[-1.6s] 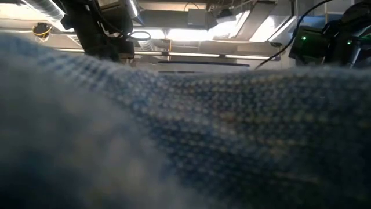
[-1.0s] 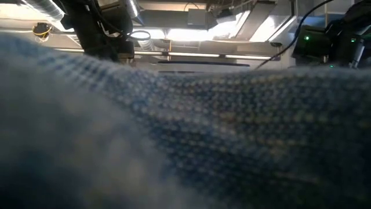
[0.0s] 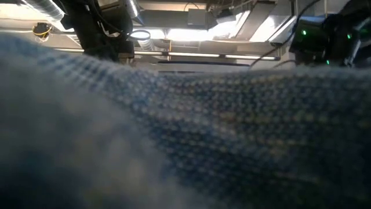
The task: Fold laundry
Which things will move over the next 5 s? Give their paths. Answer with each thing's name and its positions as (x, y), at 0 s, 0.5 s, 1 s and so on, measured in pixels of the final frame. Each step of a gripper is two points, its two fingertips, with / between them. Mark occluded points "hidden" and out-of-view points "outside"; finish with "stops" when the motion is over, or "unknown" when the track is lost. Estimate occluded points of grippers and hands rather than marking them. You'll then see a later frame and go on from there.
robot's left gripper: (121, 98)/(121, 97) (121, 98)/(121, 97) (121, 98)/(121, 97) (121, 98)/(121, 97) (122, 98)/(121, 97) (122, 97)/(122, 97) (122, 97)/(122, 97) (122, 97)/(122, 97) (123, 97)/(122, 97) (122, 96)/(121, 96) (97, 83)/(100, 83)
robot's right gripper: (309, 121)/(310, 122) (269, 71)/(270, 71) (220, 67)/(220, 67) (195, 96)/(198, 100) (220, 97)/(228, 105) (220, 118)/(227, 121) (214, 90)/(215, 106) (220, 116)/(226, 117) (210, 99)/(211, 112) (215, 88)/(216, 102) (224, 89)/(225, 99)

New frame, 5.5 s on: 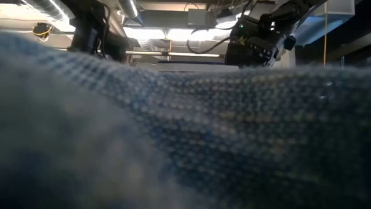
blue striped garment: (181, 135) (181, 135) (181, 135) (181, 135) (181, 135) (181, 135) (181, 135) (181, 135) (181, 135) (181, 137) (182, 144)
robot's left gripper: (64, 103)/(70, 105) (50, 118)/(53, 122) (40, 128)/(40, 132) (41, 120)/(41, 120) (93, 92)/(93, 92) (134, 98)/(137, 96) (104, 82)/(107, 83) (63, 116)/(65, 117) (58, 136)/(61, 138) (57, 122)/(57, 122) (76, 64)/(77, 64)
robot's right gripper: (234, 93)/(232, 102) (244, 96)/(239, 105) (246, 96)/(241, 106) (239, 95)/(235, 104) (234, 93)/(232, 102) (234, 93)/(231, 102) (231, 94)/(229, 102) (229, 93)/(228, 102) stops

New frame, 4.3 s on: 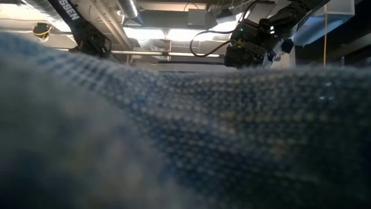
blue striped garment: (181, 135) (182, 141) (183, 148) (184, 154) stops
robot's left gripper: (61, 135)/(61, 136) (67, 84)/(67, 84) (88, 50)/(88, 50) (124, 86)/(125, 85) (124, 74)/(129, 69) (92, 123)/(95, 123) (113, 115)/(115, 115) (124, 128)/(124, 129) (129, 126)/(126, 128) (158, 93)/(158, 93) (157, 98)/(158, 100)
robot's right gripper: (229, 93)/(228, 102) (228, 93)/(228, 101) (228, 93)/(227, 101) (227, 93)/(226, 101) (226, 92)/(226, 101) (218, 89)/(221, 98) stops

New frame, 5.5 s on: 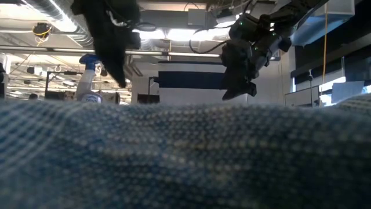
blue striped garment: (184, 156) (184, 156) (184, 156) (184, 156) (184, 156) (184, 156) (184, 155) (184, 154) (184, 153) (184, 155) (185, 84)
robot's left gripper: (125, 87)/(126, 86) (98, 92)/(95, 89) (112, 33)/(106, 17) outside outside stops
robot's right gripper: (218, 87)/(222, 98) (246, 84)/(243, 99) (336, 13)/(303, 49) outside outside outside outside outside outside outside outside

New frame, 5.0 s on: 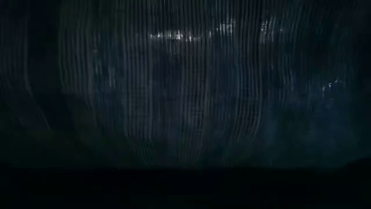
blue striped garment: (185, 84) (185, 82) (184, 89) (185, 93) (183, 89) (177, 104) (170, 115) (168, 121) (169, 123) (169, 126) (169, 127)
robot's left gripper: outside outside outside outside outside (82, 34)/(82, 34) (98, 65)/(98, 65) (96, 78)/(98, 80) (107, 58)/(111, 49) (54, 89)/(62, 79) (44, 113)/(57, 103)
robot's right gripper: outside outside outside outside (278, 2)/(278, 2) (247, 63)/(247, 63) (241, 94)/(241, 94) (236, 100)/(237, 99) (234, 77)/(238, 79) (232, 68)/(237, 74) (241, 85)/(244, 88)

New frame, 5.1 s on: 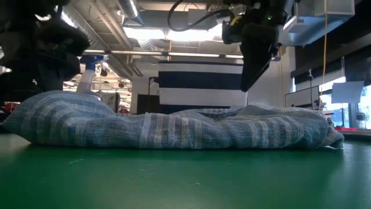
blue striped garment: (169, 127) (169, 127) (163, 129) (157, 130) (157, 130) (157, 130) (156, 131) stops
robot's left gripper: (44, 119)/(57, 109) (51, 121)/(53, 119) outside outside outside outside outside outside outside outside outside
robot's right gripper: (242, 89)/(243, 91) (277, 122)/(273, 121) (301, 149)/(293, 144) (289, 143)/(283, 139) (286, 139)/(280, 136) (282, 138)/(277, 134) (282, 137)/(276, 134) (282, 138)/(276, 134) (316, 106)/(299, 112) (338, 110)/(307, 113) (351, 167)/(321, 154)

